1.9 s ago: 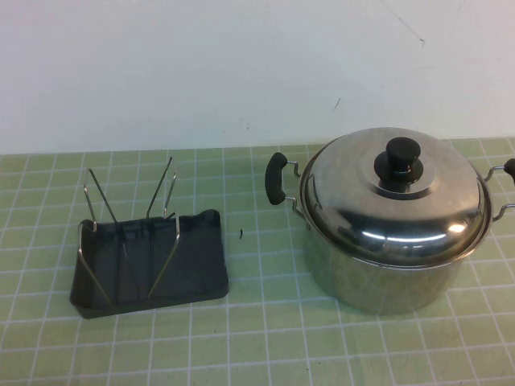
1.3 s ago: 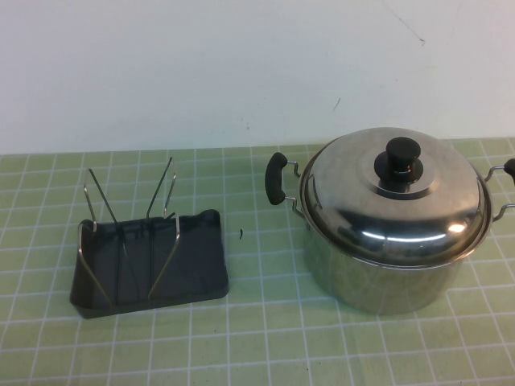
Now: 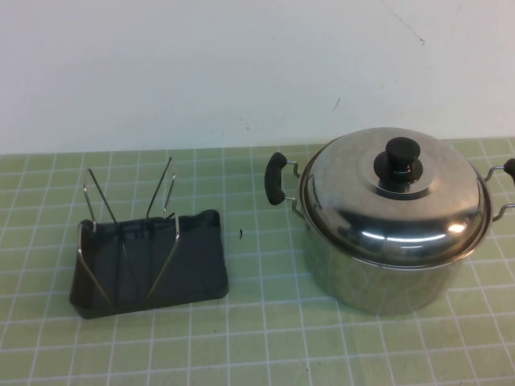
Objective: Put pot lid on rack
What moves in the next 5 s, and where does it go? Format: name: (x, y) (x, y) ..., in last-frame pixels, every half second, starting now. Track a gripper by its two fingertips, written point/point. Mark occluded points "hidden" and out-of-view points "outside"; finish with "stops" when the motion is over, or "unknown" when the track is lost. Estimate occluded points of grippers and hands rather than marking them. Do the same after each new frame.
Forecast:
robot's right gripper: outside outside outside outside outside outside outside outside outside outside (423, 149)/(458, 135)

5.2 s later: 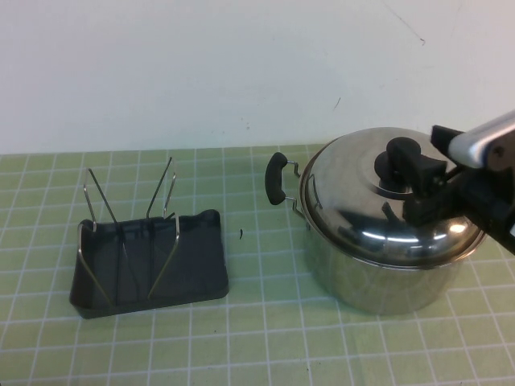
steel pot lid with black knob: (395, 196) (395, 196) (400, 183) (421, 141) (409, 173) (406, 179) (415, 183) (400, 173) (392, 155) (388, 136) (384, 117)
robot's left gripper: outside outside outside outside outside outside (23, 356)/(23, 356) (143, 261)/(147, 259) (194, 194)/(206, 170) (298, 150)/(320, 132) (338, 110)/(354, 97)
robot's right gripper: (400, 151)/(433, 136) (379, 148)/(410, 134) (380, 146)/(405, 135) (435, 55)/(468, 40) (389, 106)/(416, 83) (384, 114)/(410, 90) (391, 122)/(417, 98) (380, 109)/(406, 83) (386, 90)/(412, 66) (392, 74)/(419, 52) (395, 76)/(422, 54)

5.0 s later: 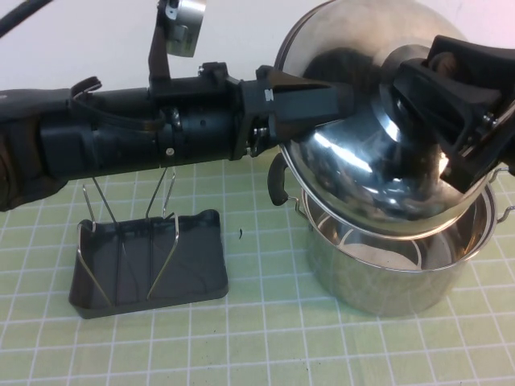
steel pot lid with black knob: (384, 117) (361, 121) (316, 129) (235, 143) (155, 158) (147, 179) (130, 203) (122, 210) stops
robot's left gripper: (338, 110)/(354, 97) (360, 128)/(363, 126) (295, 68)/(300, 69) (185, 121)/(192, 123) (199, 161)/(204, 162) (199, 171)/(205, 172) (160, 173)/(191, 181) (27, 167)/(28, 167) outside outside outside
robot's right gripper: (395, 76)/(422, 54) (372, 97)/(408, 60) (379, 89)/(419, 43) (403, 103)/(447, 61) (398, 112)/(440, 71) (401, 117)/(443, 77) (404, 115)/(447, 74) outside outside outside outside

